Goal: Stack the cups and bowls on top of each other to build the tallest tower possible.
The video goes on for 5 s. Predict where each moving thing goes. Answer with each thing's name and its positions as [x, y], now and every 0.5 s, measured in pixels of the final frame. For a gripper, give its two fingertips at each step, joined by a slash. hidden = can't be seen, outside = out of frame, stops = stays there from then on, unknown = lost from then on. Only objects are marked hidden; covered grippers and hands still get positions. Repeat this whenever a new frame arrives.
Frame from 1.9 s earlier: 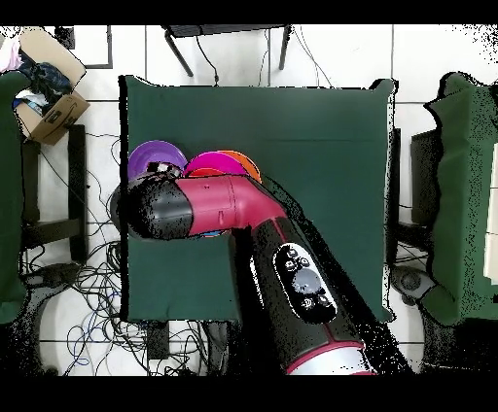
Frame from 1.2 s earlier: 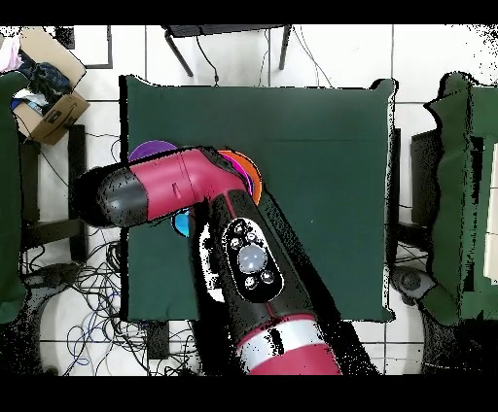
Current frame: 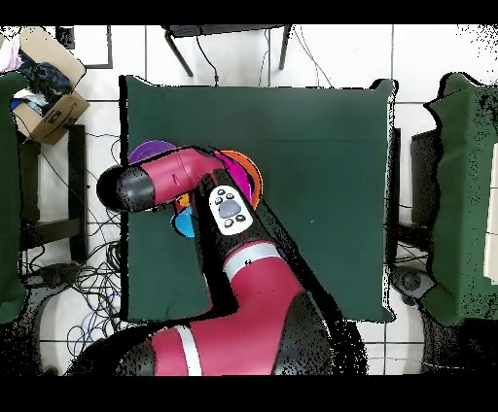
purple bowl: [158, 168] [158, 168] [158, 168] [158, 168] [159, 166] [160, 163] [160, 161] [160, 161] [160, 161] [159, 160] [157, 156]
gripper: [156, 197]/[157, 182] [149, 205]/[149, 190] [156, 209]/[156, 195] [158, 209]/[159, 196] [158, 208]/[159, 194] [157, 194]/[158, 180] [157, 194]/[158, 181] [155, 196]/[155, 182] [154, 196]/[154, 182] [151, 197]/[151, 185] [150, 187]/[150, 184]

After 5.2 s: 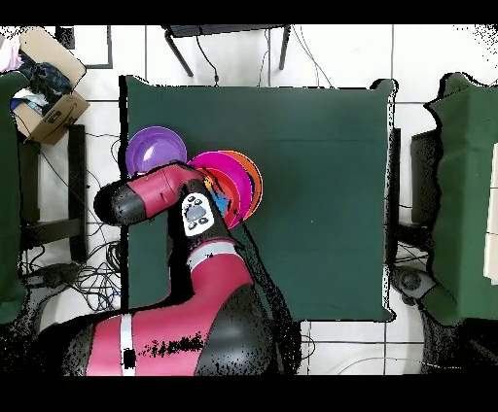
purple bowl: [156, 153] [155, 150] [152, 151] [146, 153] [132, 146] [120, 131] [142, 121] [177, 131] [188, 134] [187, 128] [193, 134]
gripper: [151, 185]/[151, 183] [151, 179]/[151, 179] [149, 182]/[149, 182] [143, 186]/[143, 186] [129, 180]/[129, 180] [115, 168]/[115, 168] [136, 155]/[136, 155] [174, 165]/[174, 165] [182, 172]/[182, 172] [184, 167]/[184, 167] [192, 173]/[192, 173]

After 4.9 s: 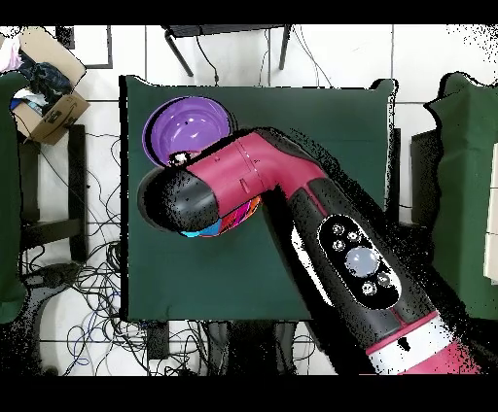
purple bowl: [191, 131] [202, 145] [198, 150] [189, 159] [195, 169] [208, 180] [207, 184] [200, 186] [194, 183] [192, 180] [197, 180]
gripper: [189, 170]/[189, 170] [201, 184]/[201, 184] [198, 189]/[198, 189] [192, 198]/[192, 198] [202, 206]/[202, 206] [217, 215]/[217, 215] [215, 220]/[215, 220] [211, 222]/[211, 222] [204, 217]/[204, 217] [198, 215]/[198, 215] [204, 214]/[204, 214]

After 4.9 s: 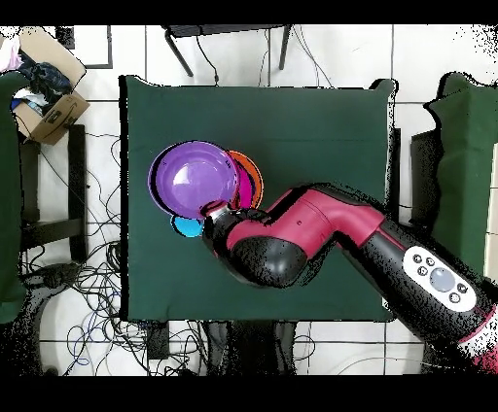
purple bowl: [197, 180] [195, 181] [195, 182] [197, 182] [198, 182] [198, 183] [201, 187] [205, 190] [208, 192] stops
gripper: [203, 214]/[203, 214] [205, 215]/[205, 215] [206, 215]/[206, 215] [207, 215]/[207, 215] [208, 215]/[208, 215] [209, 214]/[209, 214] [216, 219]/[216, 219] [222, 220]/[222, 220] stops

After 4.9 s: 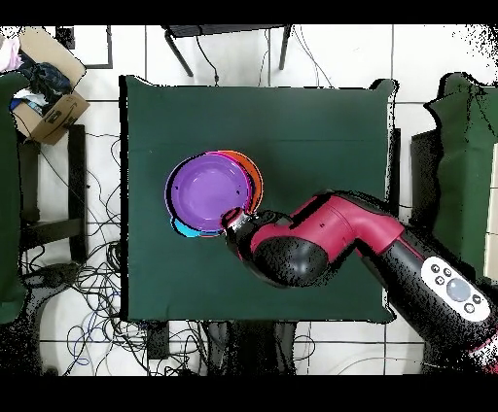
purple bowl: [210, 193] [207, 194] [203, 197] [200, 199] [199, 200] [200, 199] [201, 198] [202, 197] [202, 197] [214, 184] [222, 184]

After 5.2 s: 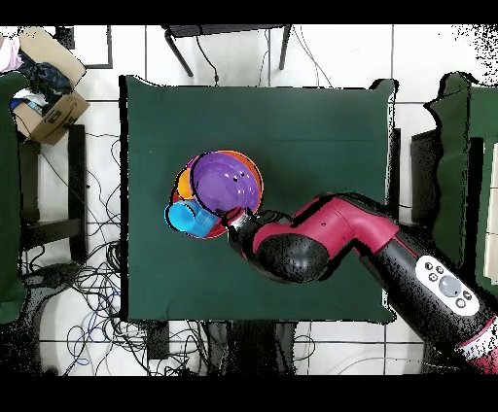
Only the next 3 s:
gripper: [229, 227]/[220, 215] [231, 227]/[222, 215] [236, 225]/[226, 213] [237, 223]/[227, 211] [236, 223]/[227, 211] [240, 217]/[231, 204] [253, 210]/[244, 195]

